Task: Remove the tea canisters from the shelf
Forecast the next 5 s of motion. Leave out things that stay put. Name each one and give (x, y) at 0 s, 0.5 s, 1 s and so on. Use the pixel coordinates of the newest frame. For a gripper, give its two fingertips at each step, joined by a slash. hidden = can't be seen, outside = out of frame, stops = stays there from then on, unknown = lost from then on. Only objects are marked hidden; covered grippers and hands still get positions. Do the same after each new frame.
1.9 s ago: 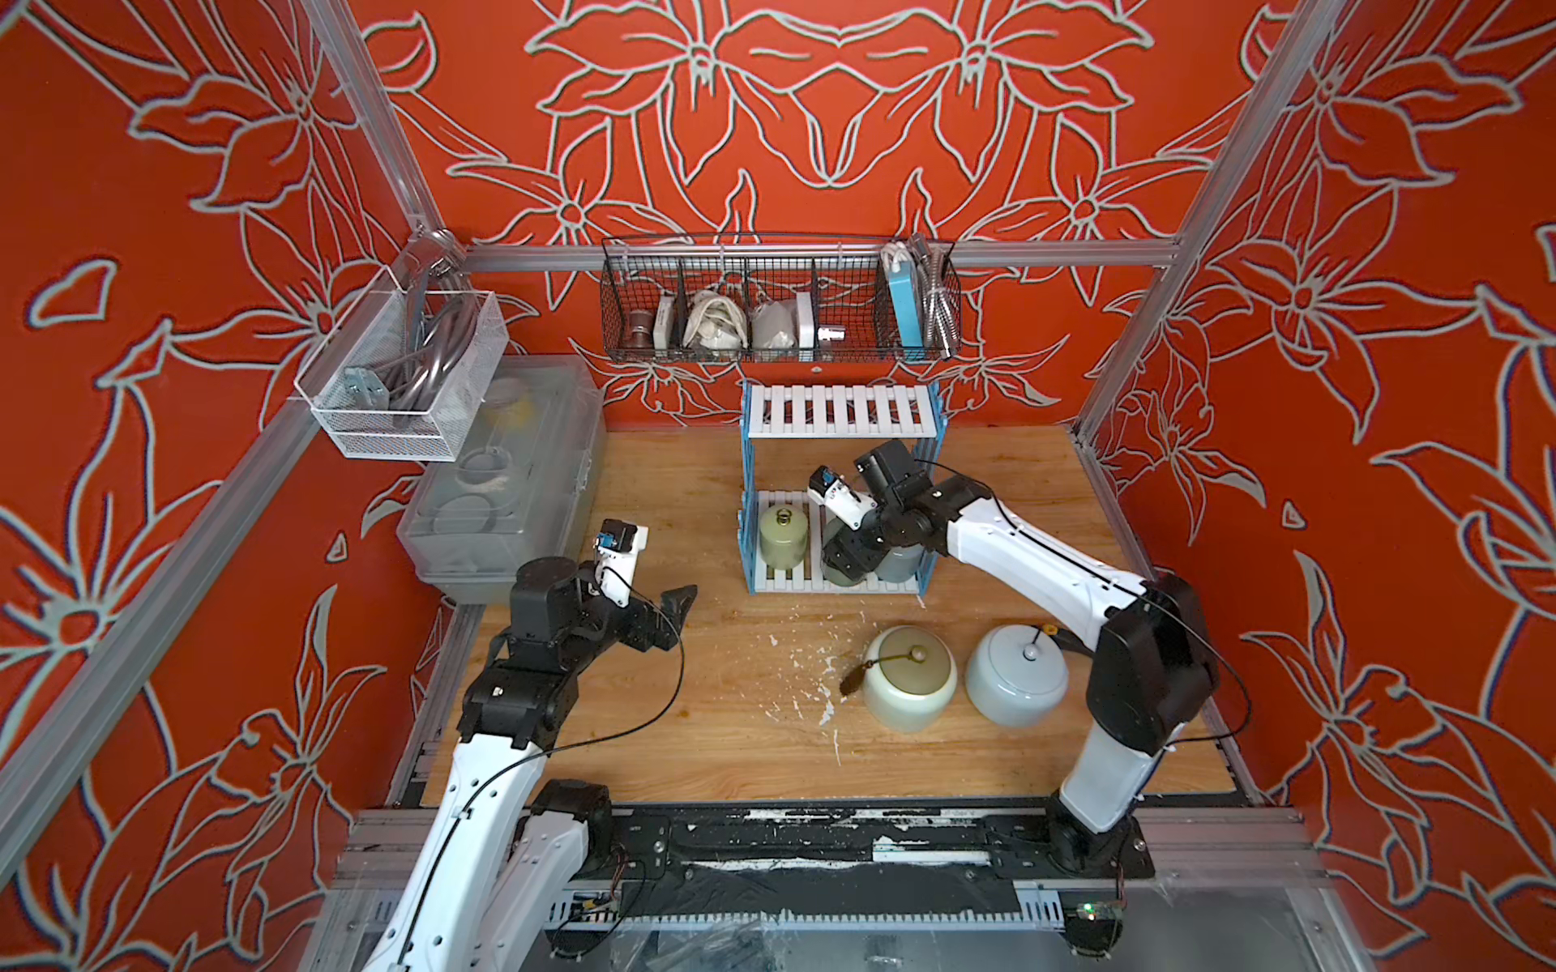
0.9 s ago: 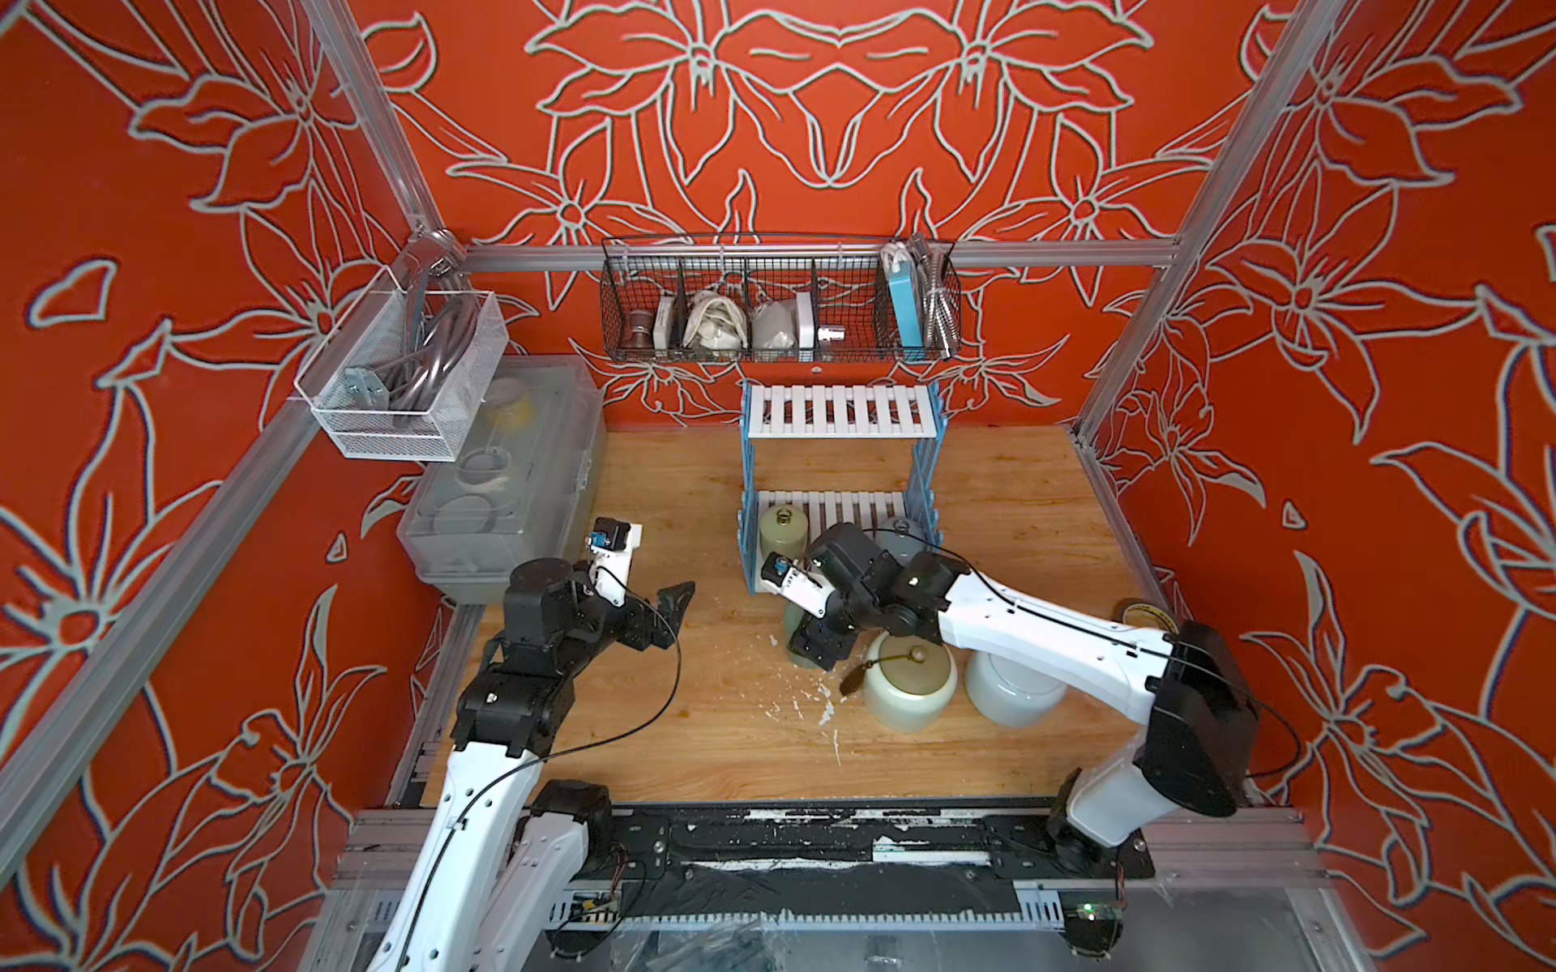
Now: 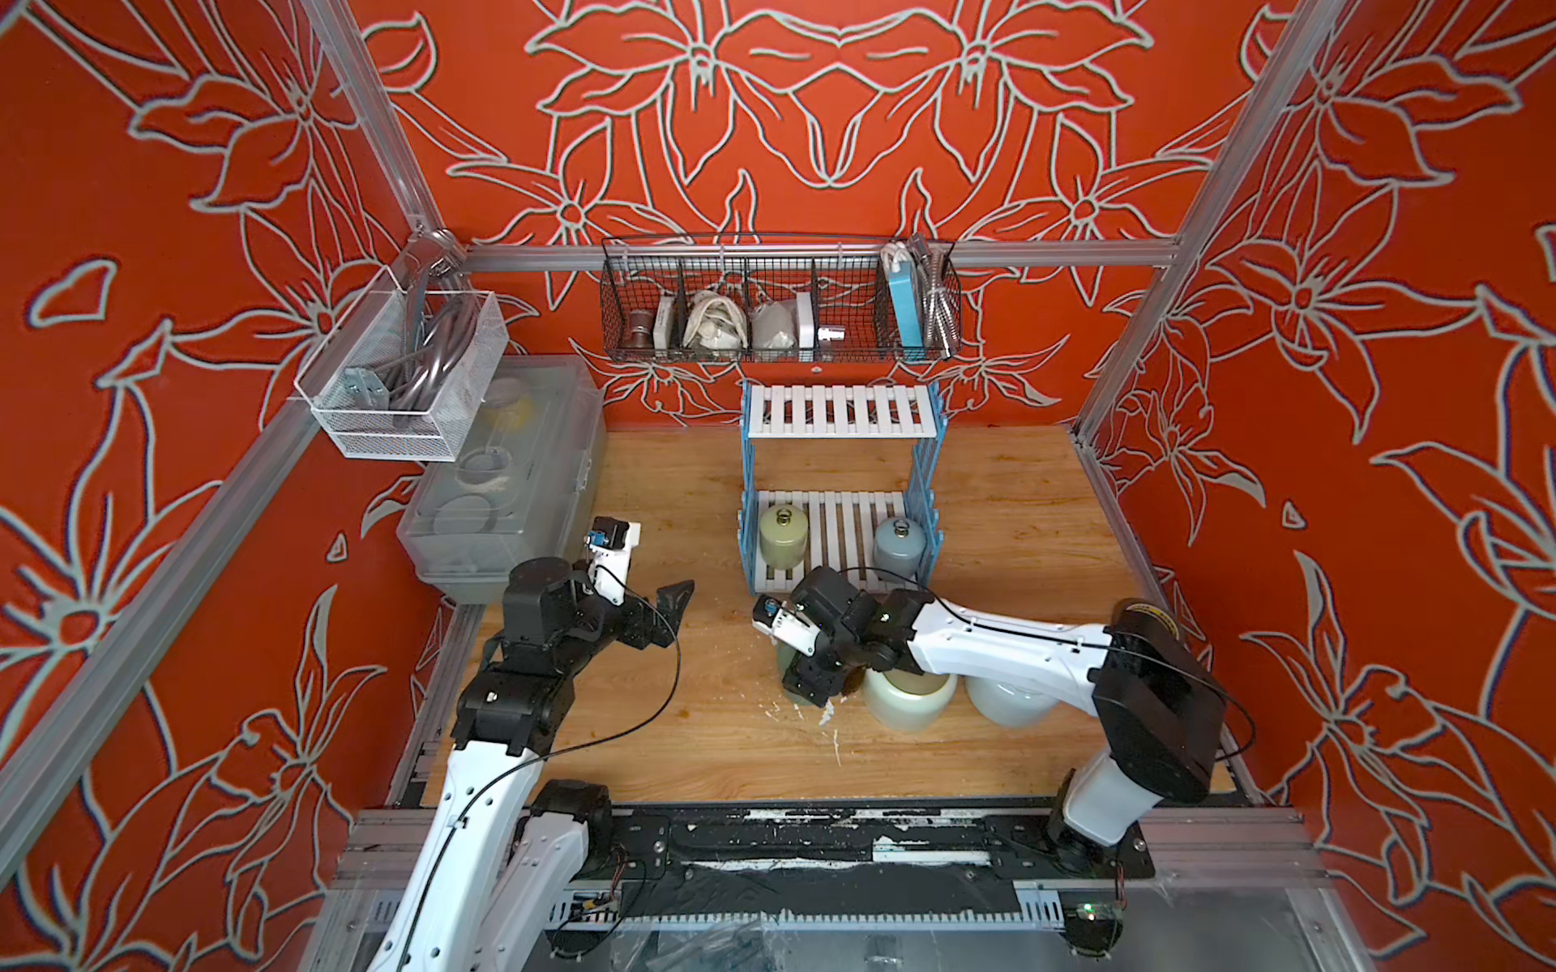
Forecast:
robot's left gripper: (631, 564)/(691, 584) (632, 564)/(692, 584) (635, 564)/(694, 586) (650, 568)/(704, 596) (666, 559)/(717, 596) (705, 532)/(746, 582) (777, 531)/(804, 591) (835, 531)/(855, 593) (869, 519)/(888, 575) (886, 510)/(906, 561) (892, 513)/(913, 561)
robot's right gripper: (787, 686)/(810, 637) (781, 687)/(804, 637) (782, 673)/(812, 614) (812, 627)/(854, 568) (886, 605)/(940, 555) (965, 610)/(1031, 574) (989, 631)/(1058, 597) (1001, 633)/(1073, 601) stops

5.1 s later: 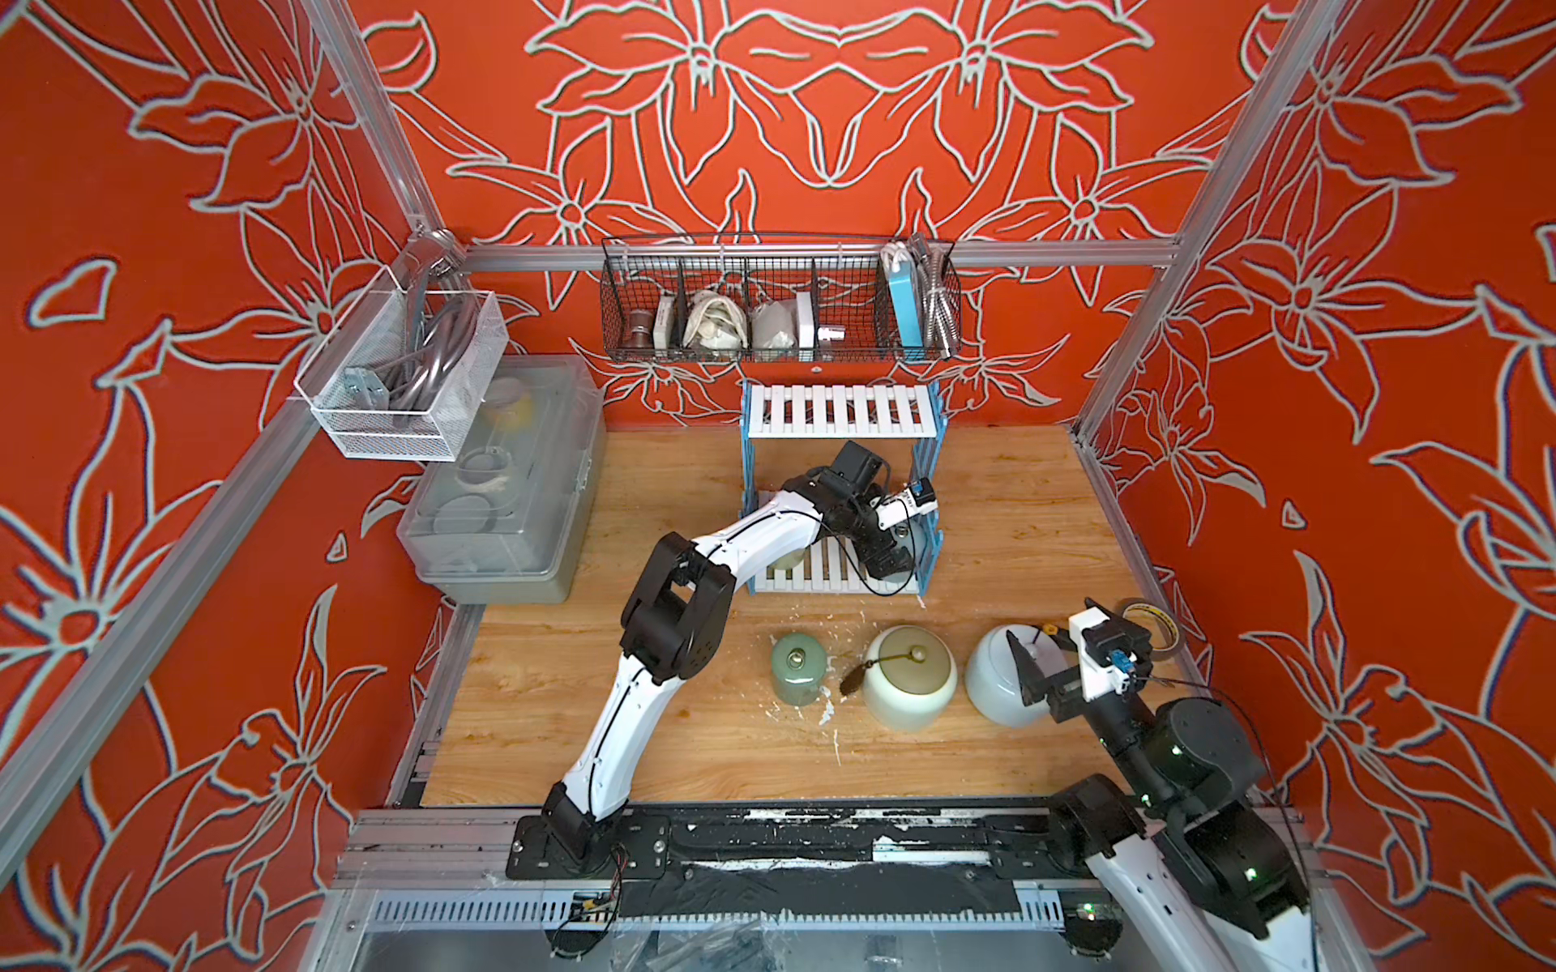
blue-grey tea canister: (897, 547) (897, 547) (890, 544) (859, 532) (820, 530) (770, 579) (720, 632) (713, 655) stops
robot's left gripper: (894, 516)/(915, 564) (899, 525)/(915, 564) (887, 530)/(902, 569) (877, 502)/(894, 545) (816, 501)/(835, 549) (737, 558)/(758, 609) (710, 603)/(736, 649) (704, 627)/(729, 671) (709, 635)/(731, 681) (715, 634)/(736, 681) (711, 611)/(738, 670)

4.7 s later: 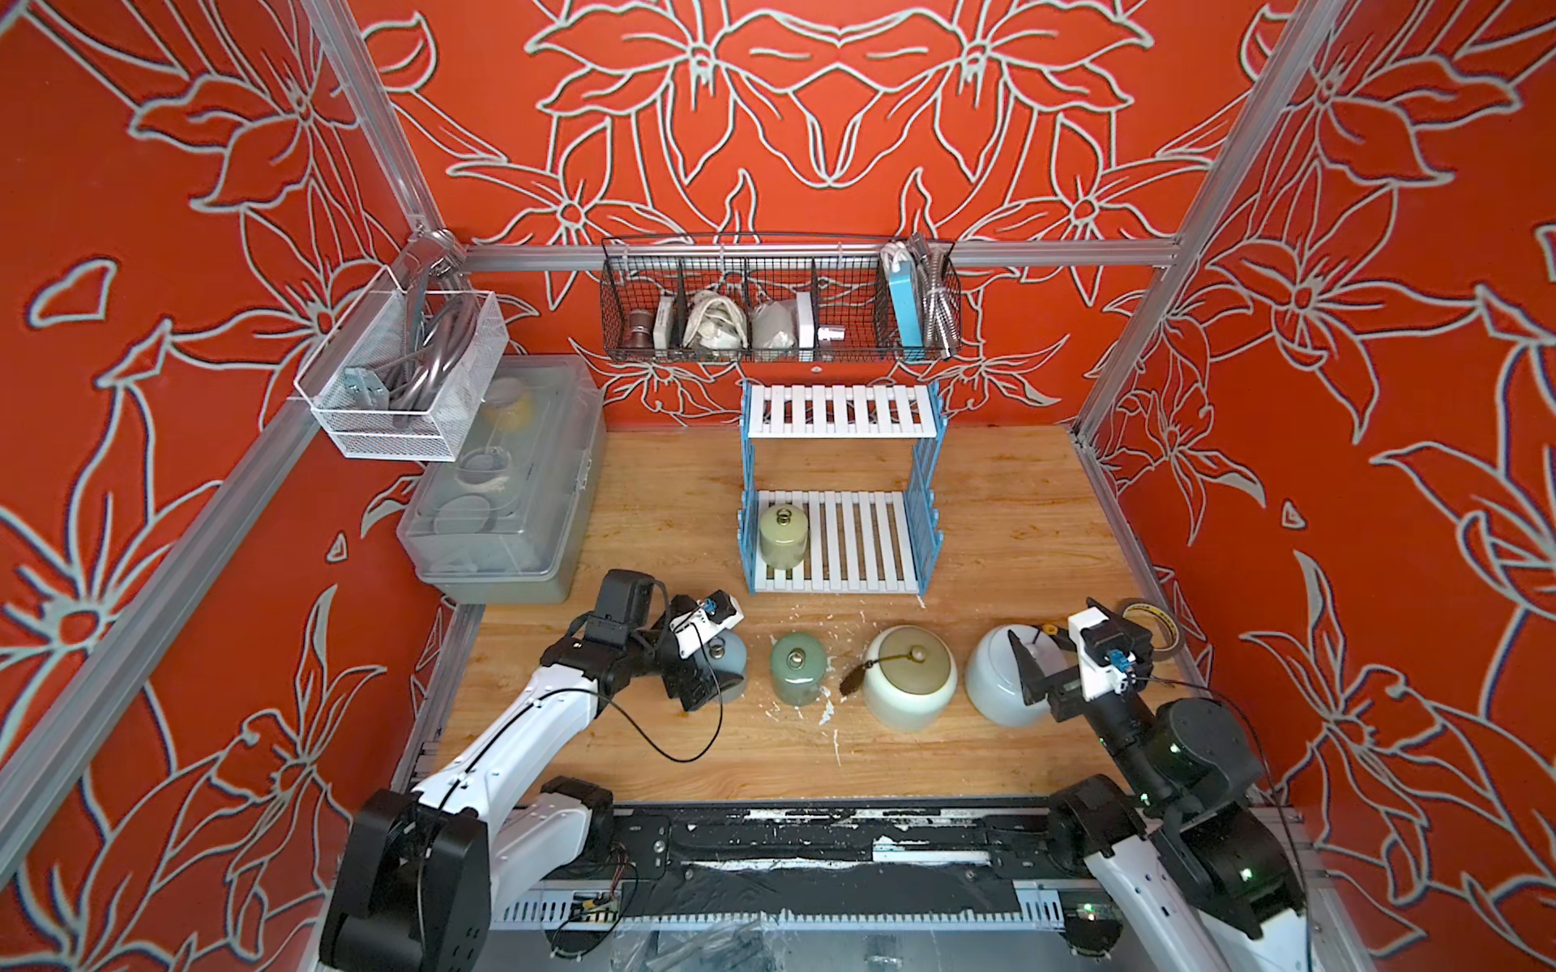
yellow-green tea canister: (783, 532) (783, 532) (783, 532) (783, 532) (783, 532) (783, 532) (783, 532) (783, 532) (757, 549) (731, 565) (699, 584)
robot's left gripper: (716, 622)/(740, 679) (694, 585)/(733, 639) (629, 567)/(689, 590) (597, 562)/(663, 572) (586, 562)/(654, 566) (584, 562)/(652, 564) (583, 560)/(652, 562) (582, 558)/(650, 560) (579, 559)/(648, 560) (558, 562)/(629, 555) (534, 566)/(607, 551)
robot's right gripper: (1010, 631)/(1084, 601) (987, 634)/(1053, 597) (936, 584)/(989, 541) (832, 569)/(872, 519) (785, 559)/(821, 515) (767, 547)/(803, 506) (766, 547)/(799, 511) (765, 542)/(795, 510) (788, 555)/(820, 521) (763, 581)/(793, 535) (683, 608)/(710, 554)

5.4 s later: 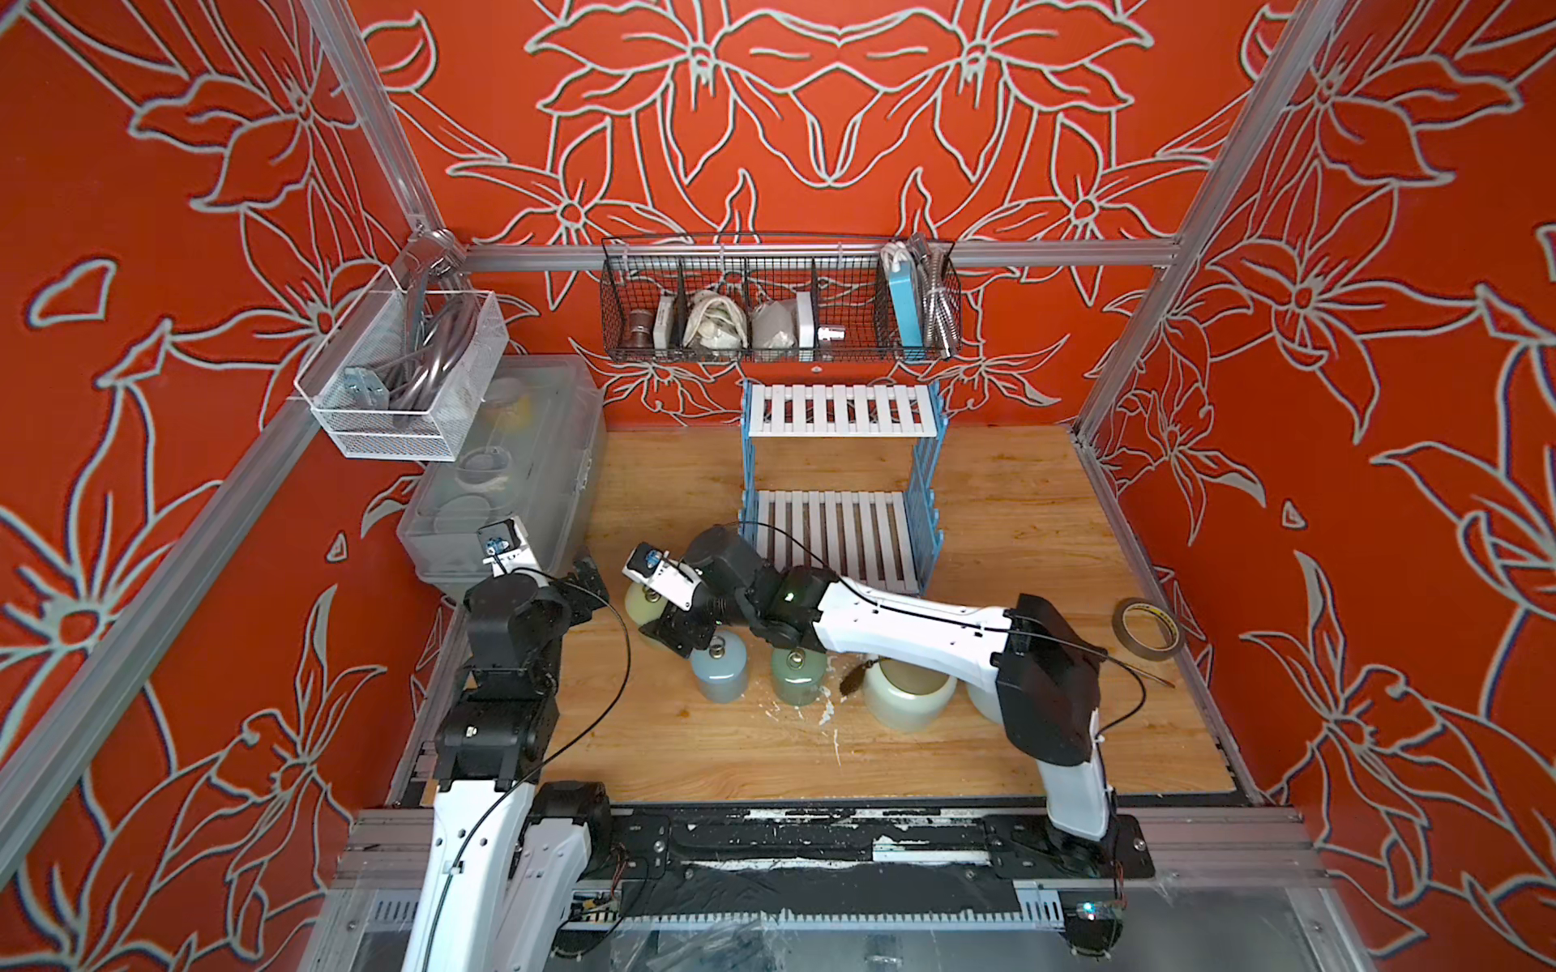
yellow-green tea canister: (654, 607) (639, 637) (627, 651) stops
robot's left gripper: (507, 570)/(582, 547) (464, 573)/(537, 541) (462, 573)/(534, 540) (462, 573)/(535, 540) (464, 572)/(540, 539) (486, 568)/(563, 541) (526, 557)/(602, 544) (581, 546)/(648, 546) (614, 542)/(674, 547) (625, 561)/(681, 568) (621, 574)/(676, 578)
robot's right gripper: (641, 628)/(667, 577) (625, 656)/(648, 607) (615, 676)/(637, 625) (624, 681)/(645, 630) (618, 688)/(643, 627) (624, 656)/(654, 590) (695, 607)/(733, 546) (819, 558)/(871, 510) (946, 548)/(1012, 523) (994, 564)/(1064, 556) (1007, 560)/(1074, 562)

